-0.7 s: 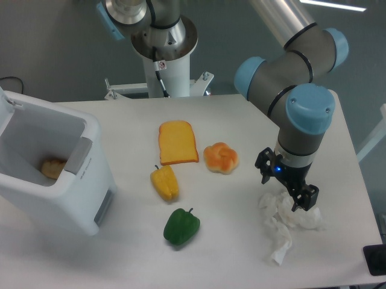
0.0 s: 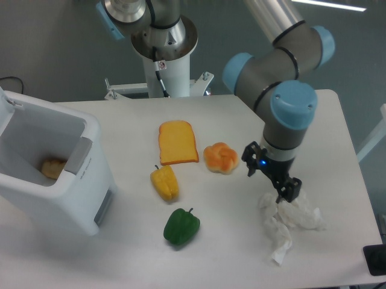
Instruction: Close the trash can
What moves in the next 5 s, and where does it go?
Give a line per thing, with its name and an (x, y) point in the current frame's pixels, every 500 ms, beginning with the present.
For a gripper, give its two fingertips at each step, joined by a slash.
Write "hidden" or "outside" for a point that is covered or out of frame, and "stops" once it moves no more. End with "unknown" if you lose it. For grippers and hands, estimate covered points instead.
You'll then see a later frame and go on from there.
white trash can lid: (2, 110) (2, 110) (2, 110) (2, 110) (2, 110) (2, 110) (2, 110) (2, 109) (3, 107) (4, 106) (12, 126)
gripper: (281, 201)/(256, 176) (262, 174)/(236, 152) (206, 132)/(176, 115) (120, 102)/(91, 86) (63, 89)/(36, 69) (22, 87)/outside (7, 82)/outside (1, 83)/outside (29, 90)/outside (56, 108)/(13, 92) (77, 136)/(34, 122)

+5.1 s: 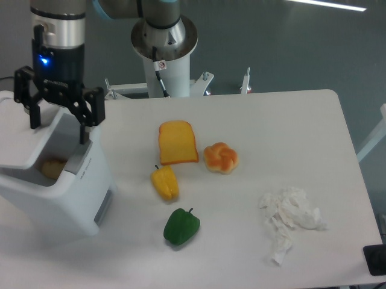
white trash can lid: (14, 130) (25, 137) (26, 138) stops
gripper: (84, 140)/(42, 126) (93, 150)/(52, 136) (98, 157)/(58, 144) (102, 158)/(62, 145) (104, 160)/(64, 147) (103, 158)/(63, 145) (104, 159)/(64, 146) (104, 159)/(64, 147) (105, 160)/(65, 148) (122, 157)/(78, 146) (246, 183)/(203, 173)

